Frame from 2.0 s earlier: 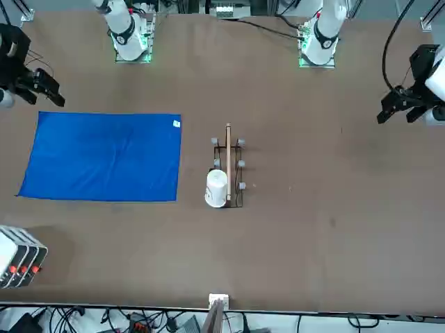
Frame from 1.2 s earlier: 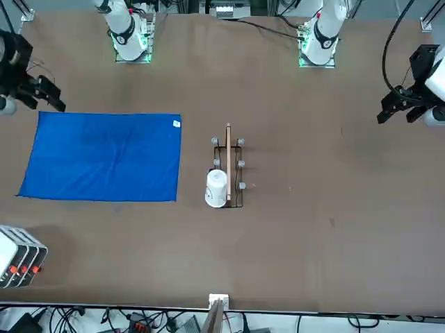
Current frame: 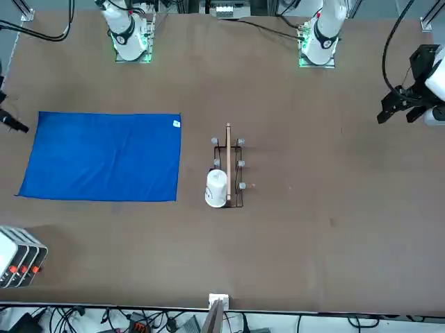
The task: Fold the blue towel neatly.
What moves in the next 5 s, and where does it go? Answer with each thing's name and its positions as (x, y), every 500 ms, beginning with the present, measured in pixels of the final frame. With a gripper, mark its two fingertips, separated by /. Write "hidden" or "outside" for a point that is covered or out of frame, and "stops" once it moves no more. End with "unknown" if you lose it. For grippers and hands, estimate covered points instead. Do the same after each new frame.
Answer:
blue towel: (103, 157) (103, 157) (103, 157) (103, 157) (103, 157) (103, 157) (104, 157) (105, 158) (106, 159) (114, 159) (122, 161)
left gripper: (27, 131)/(16, 128) (37, 122)/(26, 120) (43, 123)/(33, 122) (46, 123)/(37, 122) (49, 123)/(39, 122) (48, 121)/(42, 121) (49, 122)/(46, 123) (52, 127)/(49, 129) (56, 133)/(53, 135) (74, 136)/(72, 139) (101, 137)/(100, 139)

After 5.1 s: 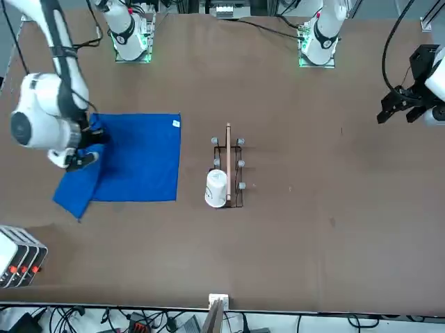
blue towel: (123, 162) (128, 161) (133, 160) (136, 159) (138, 158) (140, 158) (141, 158) stops
left gripper: (108, 137)/(107, 139) (127, 133)/(126, 135) (147, 126)/(145, 128) (159, 119)/(157, 121) (168, 113)/(166, 115) (172, 112)/(171, 114) (176, 112)/(175, 113) (181, 111)/(179, 112) (183, 111)/(181, 112) (184, 111)/(182, 112) (186, 113)/(182, 112)

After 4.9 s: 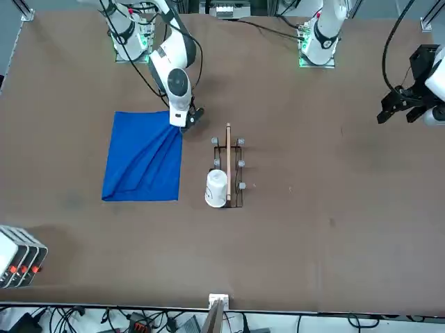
left gripper: (185, 112)/(183, 112) (188, 114)/(180, 110) (183, 131)/(177, 125) (178, 147)/(174, 140) (174, 163)/(171, 155) (165, 173)/(163, 166) (159, 180)/(159, 173) (160, 182)/(159, 175) (156, 182)/(155, 174) (151, 180)/(151, 172) (149, 178)/(149, 171)

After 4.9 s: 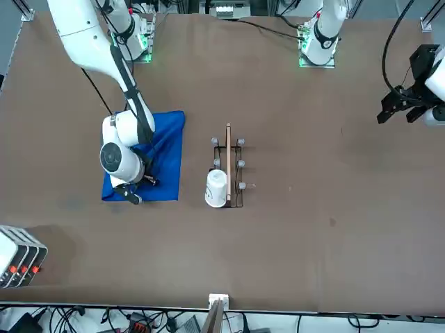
left gripper: (149, 178)/(149, 171) (149, 178)/(149, 171) (148, 176)/(148, 172) (146, 175)/(146, 173) (146, 175)/(146, 173) (148, 175)/(148, 173) (158, 178)/(158, 176) (170, 180)/(170, 178) (175, 185)/(175, 183) (179, 191)/(179, 189) (182, 197)/(182, 193)

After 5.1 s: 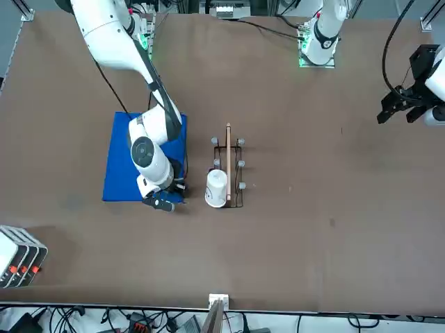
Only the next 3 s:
left gripper: (183, 198)/(183, 194) (181, 195)/(181, 186) (149, 184)/(149, 174) (106, 174)/(103, 163) (71, 158)/(46, 160) (52, 135)/(22, 138) (48, 117)/(17, 120)

